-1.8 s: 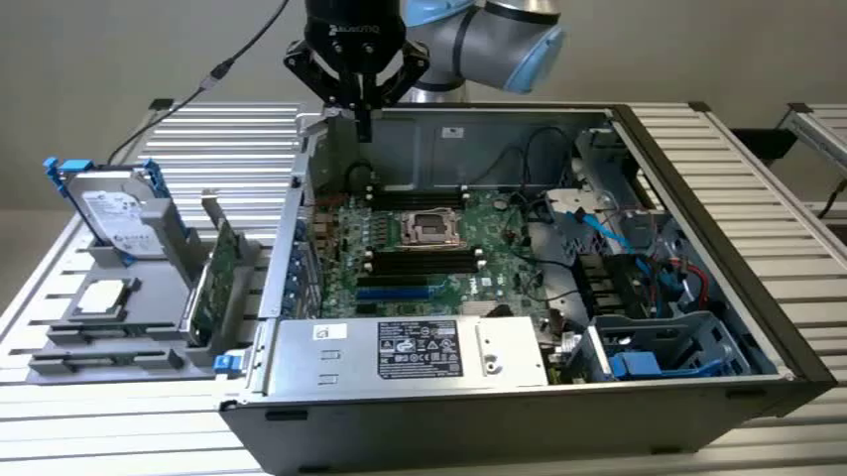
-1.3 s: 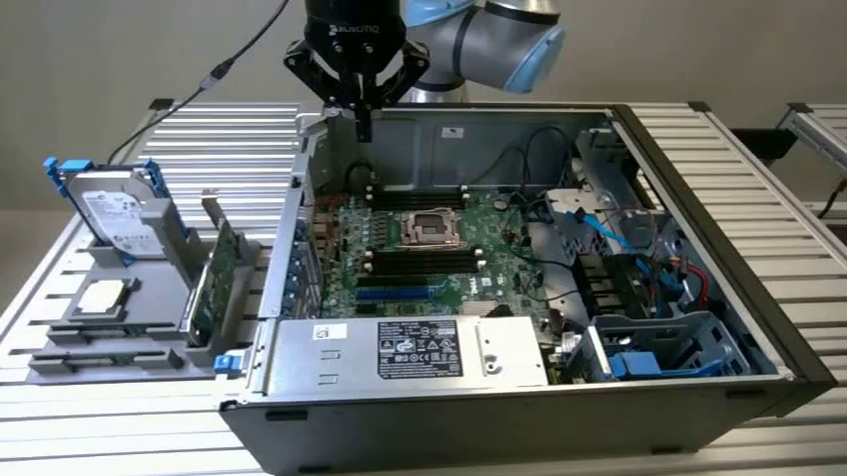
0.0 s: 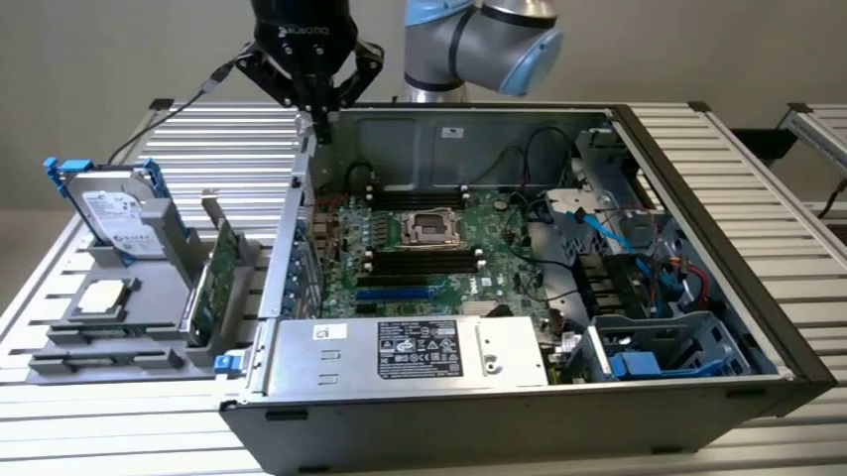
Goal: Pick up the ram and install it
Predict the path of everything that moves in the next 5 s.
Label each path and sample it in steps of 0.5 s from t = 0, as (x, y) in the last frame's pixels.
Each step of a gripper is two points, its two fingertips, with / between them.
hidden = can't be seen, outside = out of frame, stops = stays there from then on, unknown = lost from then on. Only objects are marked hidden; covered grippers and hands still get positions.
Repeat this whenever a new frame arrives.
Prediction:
gripper: (326, 138)/(325, 138) (303, 142)/(302, 142) (280, 146)/(280, 146) (257, 150)/(256, 150) (234, 156)/(233, 156) (214, 161)/(213, 161) (195, 168)/(195, 168) (177, 175)/(176, 175) (158, 184)/(157, 184) (137, 196)/(136, 196) (117, 212)/(116, 212)

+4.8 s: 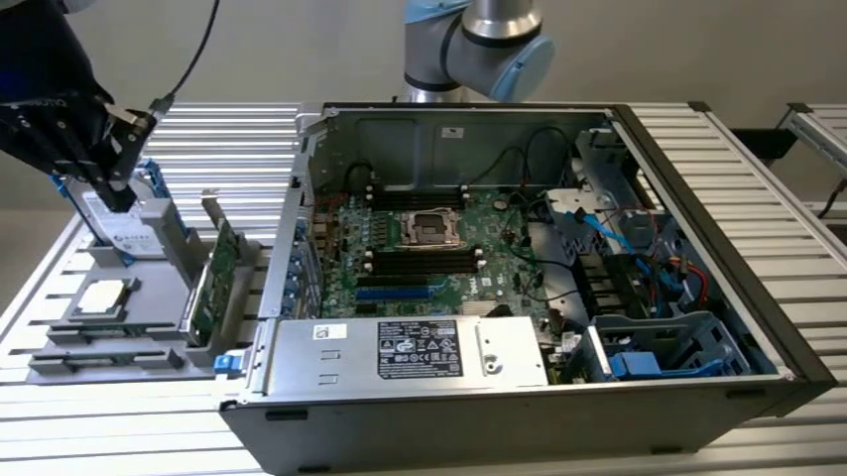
gripper: (124, 205)/(124, 205) (105, 221)/(105, 221) (88, 232)/(88, 232) (71, 244)/(70, 244) (67, 248)/(66, 248) stops

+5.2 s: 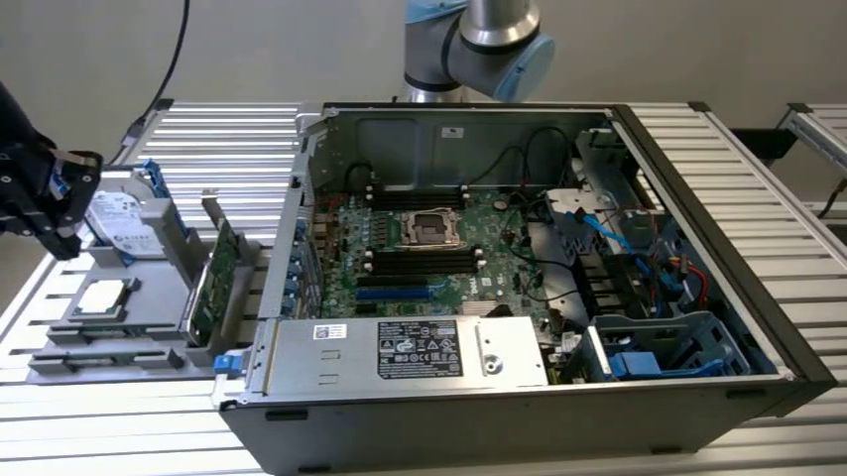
gripper: (71, 252)/(70, 252) (71, 254)/(71, 254) (72, 256)/(71, 256) (72, 258)/(71, 258) (71, 260)/(70, 260) (70, 262)/(70, 262) (70, 264)/(69, 264) (69, 266)/(69, 266) stops

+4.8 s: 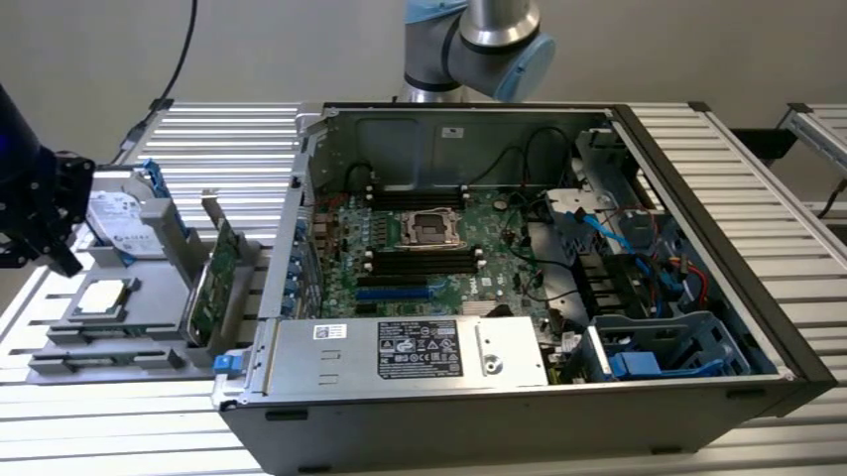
gripper: (68, 271)/(68, 271) (68, 273)/(67, 273) (68, 275)/(67, 275) (68, 277)/(67, 277) (67, 279)/(67, 279) (69, 276)/(65, 282) (75, 269)/(59, 292) (76, 277)/(60, 300) (77, 283)/(63, 306) (79, 290)/(67, 313) (80, 297)/(68, 321)

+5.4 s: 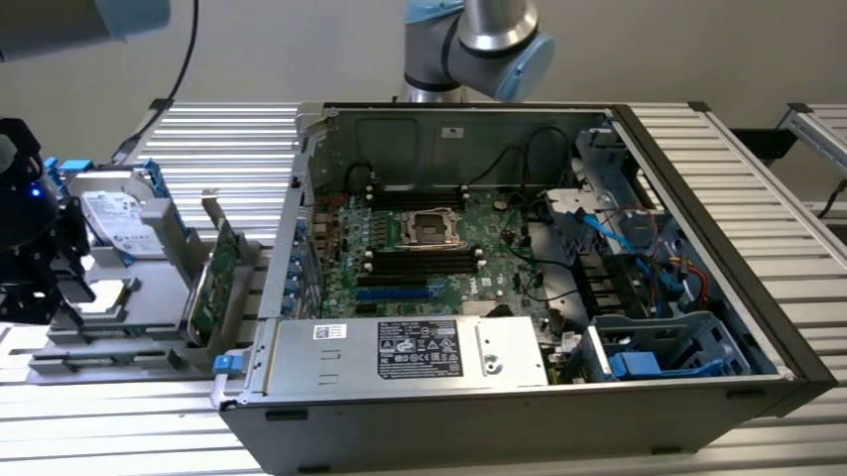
gripper: (82, 304)/(71, 327) (86, 311)/(75, 334) (90, 317)/(79, 340) (94, 323)/(83, 347) (98, 329)/(88, 352) (102, 334)/(92, 357) (106, 338)/(97, 361) (110, 342)/(102, 365) (116, 343)/(109, 366) (121, 345)/(114, 367) (123, 348)/(116, 370)

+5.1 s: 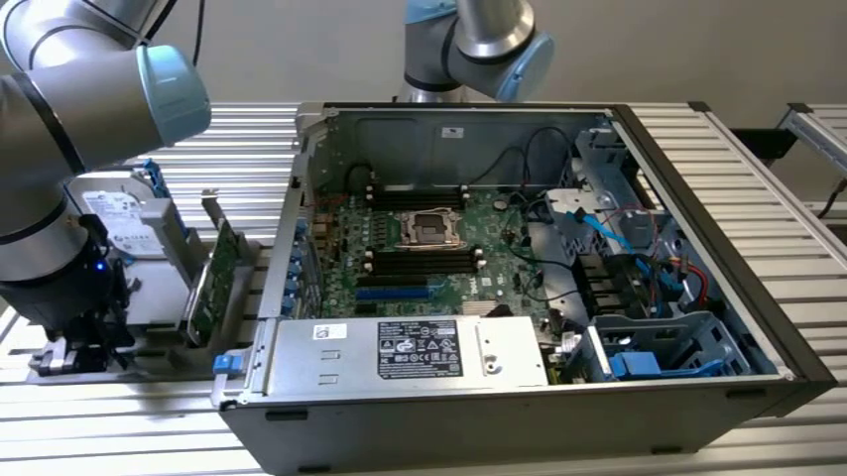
green RAM stick: (106, 360) (106, 360) (106, 359) (107, 358) (107, 358) (107, 357) (107, 357) (107, 357) (102, 352) (94, 344) (82, 333)
gripper: (123, 348)/(116, 370) (124, 349)/(116, 370) (125, 349)/(117, 370) (124, 350)/(117, 369) (121, 358)/(120, 361) (121, 358)/(120, 361) (121, 358)/(120, 361) (121, 358)/(120, 361) (117, 354)/(116, 357) (109, 345)/(108, 348) (98, 334)/(97, 337)

